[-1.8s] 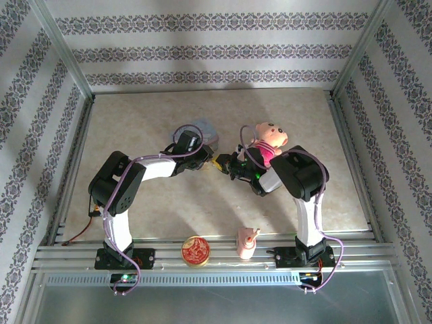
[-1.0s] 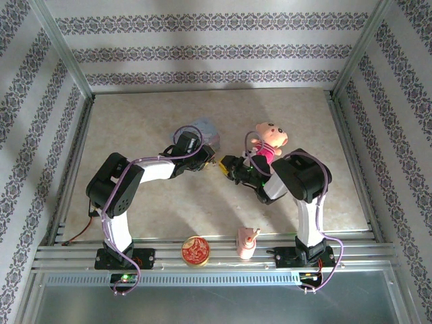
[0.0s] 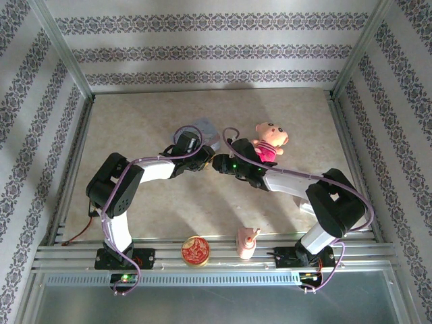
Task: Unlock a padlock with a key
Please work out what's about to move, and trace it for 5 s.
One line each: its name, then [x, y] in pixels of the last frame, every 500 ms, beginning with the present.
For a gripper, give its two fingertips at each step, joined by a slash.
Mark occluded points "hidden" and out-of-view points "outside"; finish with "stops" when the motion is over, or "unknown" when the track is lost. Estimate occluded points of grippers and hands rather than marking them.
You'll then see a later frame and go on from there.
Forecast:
light blue tin box: [197, 138] [197, 138] [197, 138] [196, 137] [194, 137] [191, 135] [184, 133] [187, 135] [192, 137] [198, 140] [197, 141]
small black padlock: [209, 157] [209, 157] [209, 157] [208, 156] [207, 155] [204, 154] [200, 151] [202, 153] [205, 156] [208, 159] hidden
small metal key on a ring: [213, 162] [213, 162] hidden [213, 160] [211, 159] [208, 158] [204, 154] [206, 156] [209, 160] [212, 165] hidden
robot's left gripper: [211, 158]/[214, 153] [211, 158]/[215, 153] [212, 158]/[215, 153] [211, 157]/[215, 153] [209, 156]/[213, 151] [206, 154]/[210, 150] [202, 148]/[204, 144] [210, 152]/[213, 147] [211, 156]/[214, 152] [210, 160]/[215, 156] [208, 163]/[213, 159]
robot's right gripper: [213, 161]/[217, 162] [213, 162]/[218, 162] [214, 161]/[218, 162] [213, 161]/[214, 161] [211, 160]/[211, 160] [208, 158]/[208, 158] [203, 152]/[203, 152] [213, 153]/[212, 160] [221, 152]/[223, 158] [216, 163]/[223, 161] [210, 175]/[215, 170]

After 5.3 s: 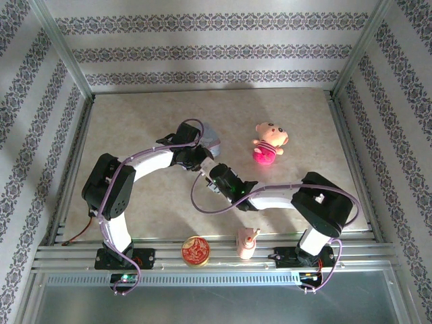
robot's left gripper: [208, 163]/[212, 160] [208, 162]/[213, 159] [206, 162]/[211, 158] [206, 161]/[210, 158] [208, 156]/[213, 153] [214, 155]/[214, 155] [206, 167]/[217, 157] [200, 164]/[215, 154] [187, 143]/[207, 134] [170, 147]/[192, 142] [163, 145]/[186, 140]
robot's right gripper: [209, 173]/[214, 168] [209, 172]/[213, 167] [208, 168]/[210, 165] [207, 167]/[208, 167] [208, 164]/[209, 164] [213, 164]/[213, 164] [217, 166]/[218, 166] [217, 162]/[218, 163] [209, 156]/[214, 158] [206, 160]/[212, 162] [197, 158]/[211, 159]

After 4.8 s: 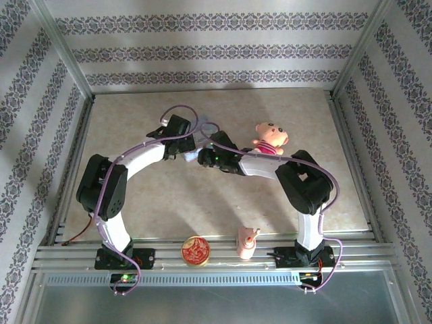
robot's right gripper: [200, 158]/[211, 159] [196, 159]/[212, 158] [196, 161]/[210, 158] [204, 160]/[212, 159] [208, 160]/[211, 159] [209, 159]/[211, 159] [206, 158]/[207, 158] [205, 157]/[206, 157] [205, 154]/[206, 154] stops

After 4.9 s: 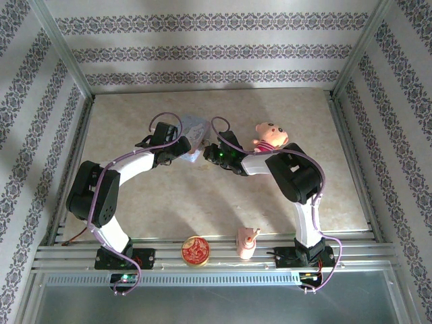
small black padlock: [209, 146] [209, 145] [209, 144] [211, 144] [215, 145] [215, 145] [215, 144] [219, 141] [222, 143] [225, 146] [227, 149]
robot's left gripper: [170, 153]/[186, 145] [171, 153]/[187, 145] [171, 153]/[187, 145] [170, 152]/[184, 145] [167, 154]/[184, 145] [168, 156]/[186, 144] [172, 154]/[186, 145] [173, 153]/[186, 145] [172, 152]/[183, 144] [161, 147]/[171, 139] [152, 143]/[169, 130]
robot's right gripper: [204, 152]/[205, 153] [204, 150]/[204, 150] [203, 148]/[204, 148] [208, 151]/[209, 151] [211, 150]/[212, 151] [211, 153]/[212, 154] [211, 150]/[212, 151] [213, 145]/[214, 146] [219, 146]/[219, 147] [222, 148]/[223, 149] [225, 156]/[226, 157]

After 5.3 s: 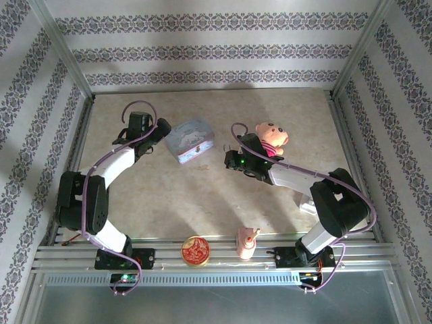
light blue tin box: [190, 140] [190, 140] [193, 138] [196, 137] [199, 135] stops
small black padlock: [227, 152] [228, 155] [227, 155] hidden hidden hidden hidden [234, 164] stops
robot's left gripper: [149, 139]/[166, 126] [160, 149]/[176, 136] [173, 143]/[185, 131] [177, 132]/[190, 120] [179, 127]/[192, 114] [166, 130]/[182, 117] [153, 139]/[169, 126] [130, 142]/[149, 128] [109, 155]/[131, 142] [106, 159]/[129, 149] [118, 154]/[142, 151]
robot's right gripper: [226, 159]/[227, 159] [226, 163]/[227, 163] [226, 163]/[227, 163] [232, 165]/[233, 165] [236, 165]/[237, 165] [232, 166]/[234, 166] [229, 168]/[236, 169] [234, 155]/[243, 156] [271, 152]/[289, 158] [298, 158]/[322, 166] [299, 155]/[324, 162]

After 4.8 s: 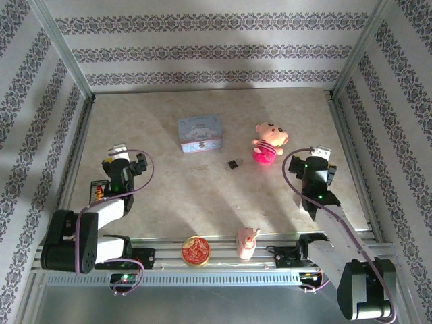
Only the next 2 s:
robot's left gripper: [113, 156]/[137, 150] [126, 154]/[149, 153] [129, 146]/[152, 146] stops
robot's right gripper: [298, 157]/[324, 163] [300, 153]/[326, 159] [294, 153]/[319, 158] [283, 148]/[306, 149] [277, 146]/[300, 145]

